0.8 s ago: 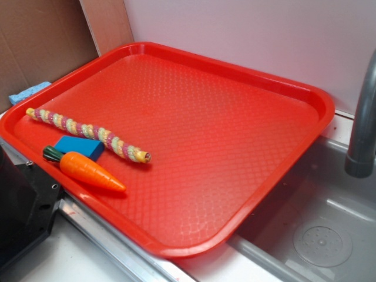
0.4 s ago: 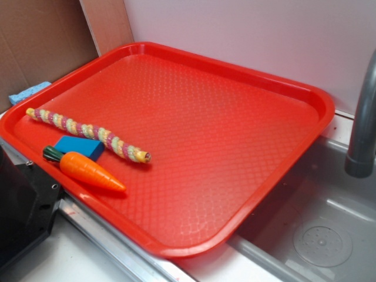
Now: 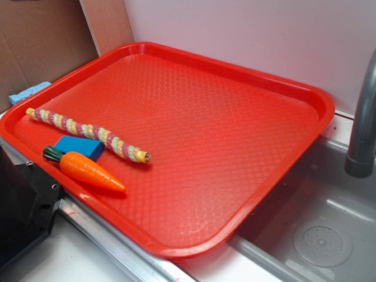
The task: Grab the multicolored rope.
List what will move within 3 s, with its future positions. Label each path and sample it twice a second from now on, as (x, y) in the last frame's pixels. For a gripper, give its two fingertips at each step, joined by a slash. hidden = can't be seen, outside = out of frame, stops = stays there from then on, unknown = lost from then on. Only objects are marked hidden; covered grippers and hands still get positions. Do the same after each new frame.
multicolored rope: (88, 132) (88, 132) (88, 132) (88, 131) (90, 130) (94, 132) (98, 128)
robot's right gripper: outside outside/(48, 21) (25, 83)/(69, 63) (38, 110)/(76, 91) (42, 123)/(74, 106) (49, 120)/(64, 111) (54, 100)/(71, 93)

